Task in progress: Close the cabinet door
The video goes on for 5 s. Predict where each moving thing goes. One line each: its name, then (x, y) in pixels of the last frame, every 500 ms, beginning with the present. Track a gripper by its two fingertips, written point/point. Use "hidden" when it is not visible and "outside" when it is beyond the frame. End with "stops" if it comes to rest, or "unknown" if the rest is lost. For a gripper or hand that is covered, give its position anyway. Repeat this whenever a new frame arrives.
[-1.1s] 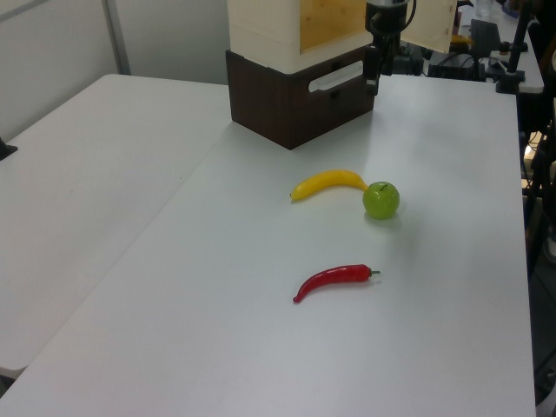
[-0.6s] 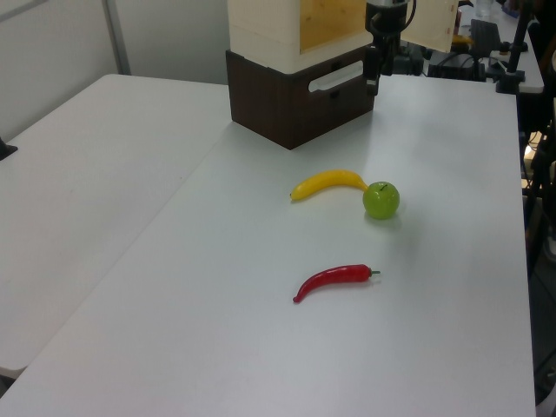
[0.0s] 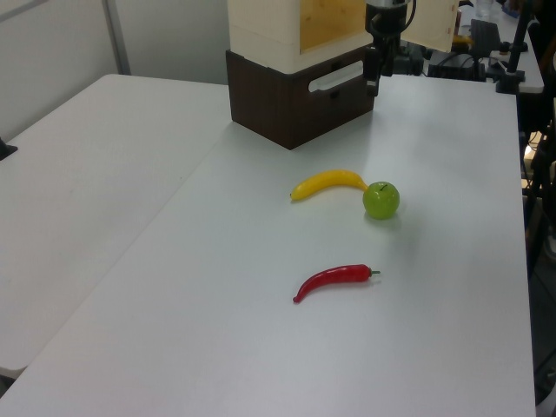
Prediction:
light wooden cabinet door: (414, 21) (415, 21) (415, 21) (416, 21) (416, 21) (416, 21) (416, 21) (416, 21) (408, 22) (372, 23) (339, 23)
gripper: (387, 77)/(374, 95) (387, 78)/(373, 96) (385, 85)/(377, 95) (383, 86)/(383, 86) (396, 37)/(395, 37) outside outside outside outside outside outside

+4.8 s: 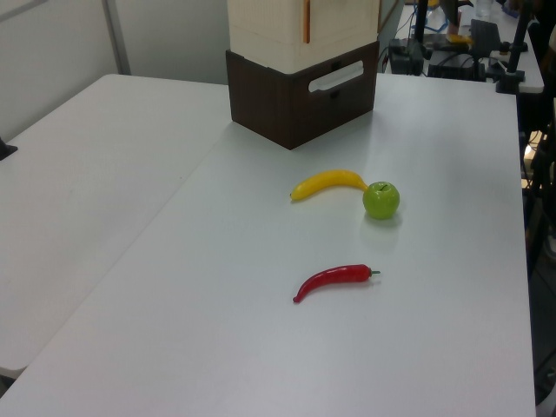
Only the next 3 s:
gripper: outside (351, 6)/(351, 6) (349, 44)/(349, 44) (359, 65)/(359, 65) (384, 76)/(384, 77) (391, 68)/(386, 80) (395, 56)/(387, 75)

